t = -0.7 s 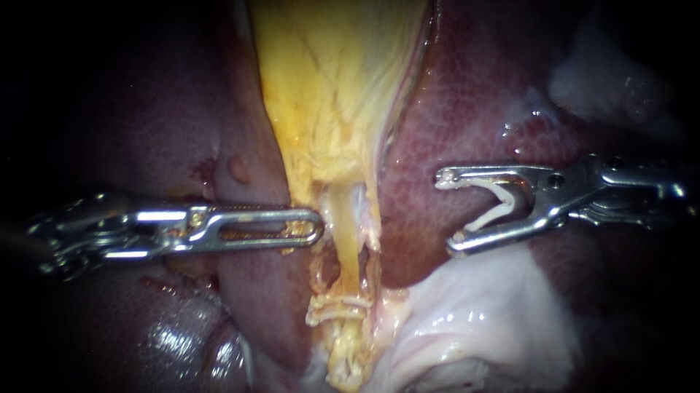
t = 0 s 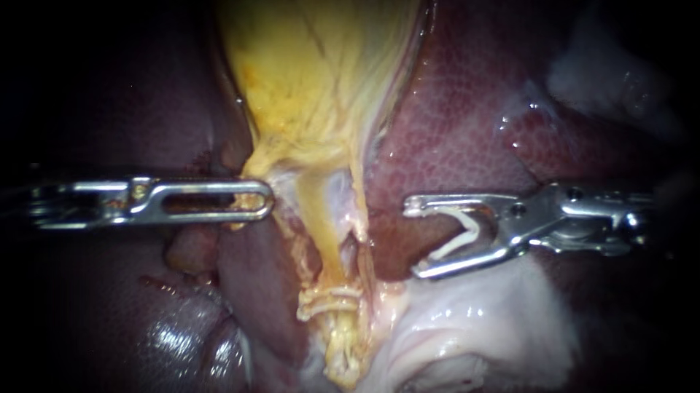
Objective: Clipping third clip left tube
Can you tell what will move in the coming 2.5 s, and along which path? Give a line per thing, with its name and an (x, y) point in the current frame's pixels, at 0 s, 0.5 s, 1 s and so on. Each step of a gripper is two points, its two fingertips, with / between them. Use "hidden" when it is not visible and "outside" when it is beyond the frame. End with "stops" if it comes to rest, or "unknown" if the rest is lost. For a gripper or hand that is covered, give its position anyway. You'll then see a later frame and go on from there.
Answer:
white surgical clip: (446, 234) (370, 274) (347, 279) (322, 290) (311, 279) (310, 258)
left gripper: (273, 201)/(271, 196) (257, 196)/(255, 192) (257, 198)/(254, 193) (259, 197)/(257, 193) stops
right gripper: (405, 204)/(413, 273) (335, 249)/(340, 311) (325, 253)/(316, 315) (291, 270)/(295, 326) (273, 269)/(283, 303) (275, 258)/(277, 265)

